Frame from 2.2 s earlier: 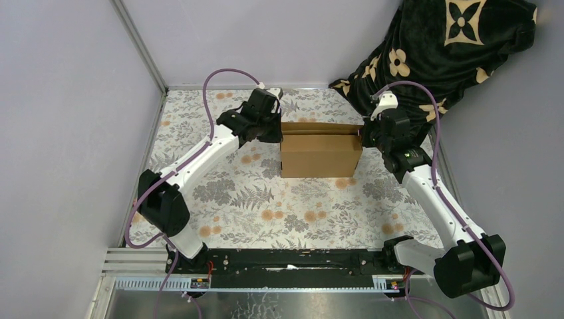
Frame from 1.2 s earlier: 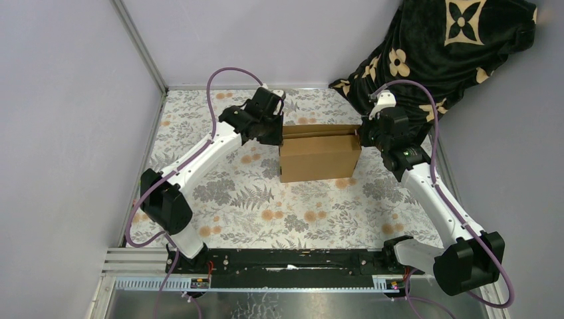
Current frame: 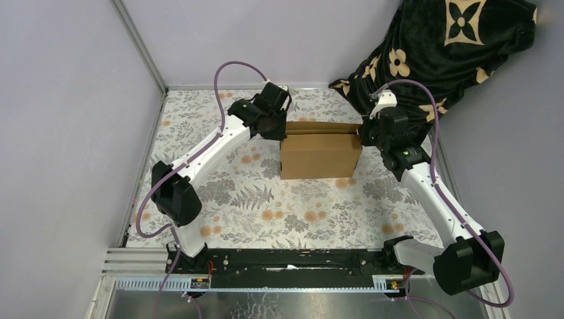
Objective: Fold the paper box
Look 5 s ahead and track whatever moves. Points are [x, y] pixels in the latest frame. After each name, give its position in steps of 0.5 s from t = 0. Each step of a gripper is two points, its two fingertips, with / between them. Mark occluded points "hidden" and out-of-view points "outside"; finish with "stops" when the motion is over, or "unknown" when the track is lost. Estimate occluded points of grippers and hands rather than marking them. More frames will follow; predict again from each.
robot's left gripper: [283, 138]/[284, 138] [286, 136]/[286, 136] [285, 141]/[285, 141] [286, 141]/[286, 141] [287, 140]/[288, 140] [287, 139]/[293, 140] [286, 143]/[295, 146] [283, 143]/[293, 146] [273, 143]/[287, 146] [276, 125]/[289, 128] [298, 116]/[298, 116]

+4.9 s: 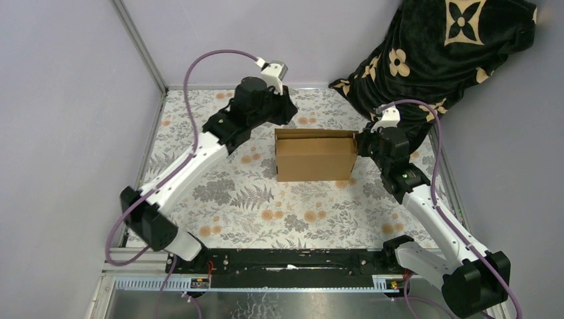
brown cardboard box: [316, 155] [315, 163] [316, 168] [316, 168] [316, 168] [316, 168] [316, 168] [312, 168] [308, 165] [299, 160] [289, 156]
robot's left gripper: [293, 108]/[296, 108] [296, 136]/[296, 136] [298, 143]/[298, 143] [298, 142]/[298, 142] [298, 142]/[298, 142] [299, 141]/[299, 141] [301, 143]/[301, 143] [311, 145]/[311, 145] [310, 143]/[310, 143] [299, 144]/[299, 144] [282, 145]/[282, 145]
robot's right gripper: [357, 136]/[357, 136] [355, 136]/[355, 136] [354, 137]/[355, 137] [349, 147]/[358, 147] [350, 152]/[363, 153] [353, 167]/[354, 167] [331, 182]/[332, 183] [314, 180]/[314, 180] [310, 174]/[310, 174] [308, 169]/[308, 169] [301, 156]/[301, 156]

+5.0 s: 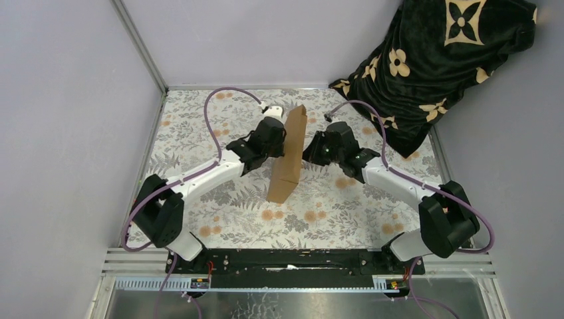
brown cardboard box: [288, 156] [275, 155] [270, 155] stops
robot's left gripper: [281, 145]/[281, 145] [261, 145]/[261, 145] [256, 148]/[256, 148] [256, 148]/[256, 148] [249, 137]/[249, 137] [256, 132]/[256, 132] [265, 130]/[265, 130] [268, 131]/[268, 131] [273, 133]/[273, 133] [276, 133]/[276, 133] [271, 134]/[271, 134]
robot's right gripper: [300, 156]/[300, 156] [283, 150]/[283, 150] [280, 142]/[282, 142] [279, 142]/[281, 142] [277, 141]/[280, 141] [277, 141]/[278, 141] [275, 141]/[276, 141] [275, 141]/[276, 141] [276, 140]/[278, 140] [284, 144]/[289, 143] [287, 147]/[290, 147]

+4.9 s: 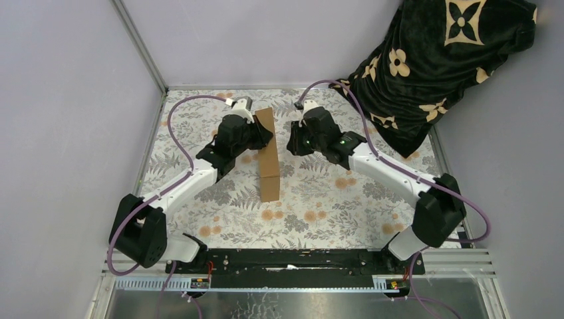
brown cardboard box: [268, 155] [268, 155] [267, 155] [267, 156] [266, 159] [265, 166] [265, 174] stops
robot's left gripper: [272, 134]/[272, 134] [271, 134]/[271, 134] [271, 134]/[271, 134] [270, 135]/[270, 135] [274, 138]/[274, 138] [283, 157]/[283, 157] [273, 158]/[274, 158] stops
robot's right gripper: [288, 147]/[291, 146] [275, 169]/[276, 168] [273, 174]/[274, 173] [266, 166]/[267, 165] [285, 143]/[287, 142] [279, 115]/[281, 114] [272, 122]/[273, 120] [268, 128]/[270, 127] [272, 127]/[273, 126] [275, 126]/[276, 125] [274, 131]/[276, 130]

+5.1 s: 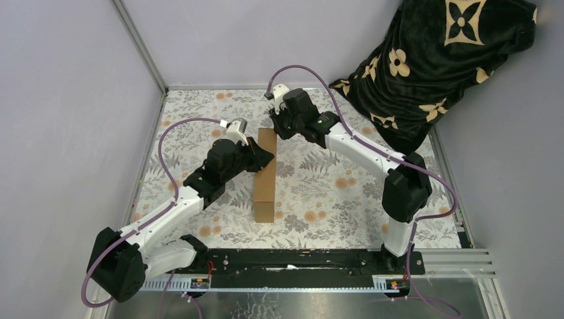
brown cardboard box: [265, 175] [264, 172] [264, 168] [264, 161] [257, 164] [253, 167] [253, 167] [250, 170] [243, 172] stops
robot's left gripper: [272, 156]/[273, 156] [270, 154]/[271, 154] [272, 148]/[274, 148] [273, 141]/[275, 140] [259, 141]/[267, 140] [254, 145]/[264, 145] [251, 154]/[254, 154] [252, 190]/[255, 189] [255, 191]/[258, 190] [228, 174]/[235, 171] [217, 172]/[219, 170]
robot's right gripper: [276, 131]/[278, 130] [282, 113]/[288, 111] [278, 141]/[281, 140] [288, 150]/[293, 148] [285, 121]/[292, 118] [275, 127]/[282, 124] [265, 111]/[273, 109] [261, 112]/[266, 113] [256, 112]/[259, 114] [263, 125]/[269, 126] [264, 142]/[270, 141]

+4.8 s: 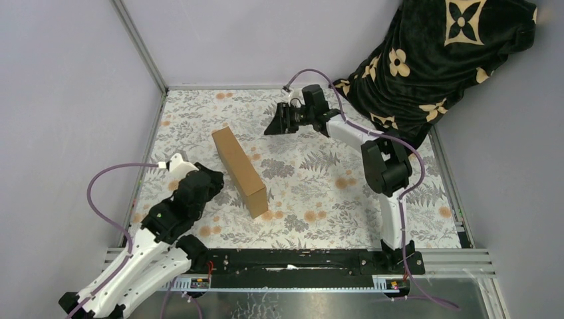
brown cardboard box: [241, 172] [241, 172] [252, 173] [261, 190] [266, 200] [266, 200] [267, 201] [268, 202] [278, 190] [290, 174] [298, 167]
robot's left gripper: [219, 176]/[222, 173] [206, 162]/[207, 161] [267, 131]/[267, 131] [268, 122]/[270, 122] [234, 157]/[241, 153] [225, 182]/[232, 177] [230, 202]/[236, 197] [224, 210]/[233, 202] [234, 203]/[243, 194] [255, 168]/[263, 161] [258, 169]/[272, 161]
robot's right gripper: [265, 133]/[271, 133] [263, 172]/[270, 170] [268, 202]/[274, 198] [299, 204]/[308, 198] [288, 175]/[297, 169] [291, 182]/[300, 175] [293, 185]/[302, 179] [293, 186]/[302, 180] [299, 182]/[308, 178] [317, 164]/[327, 162] [321, 159]/[338, 155]

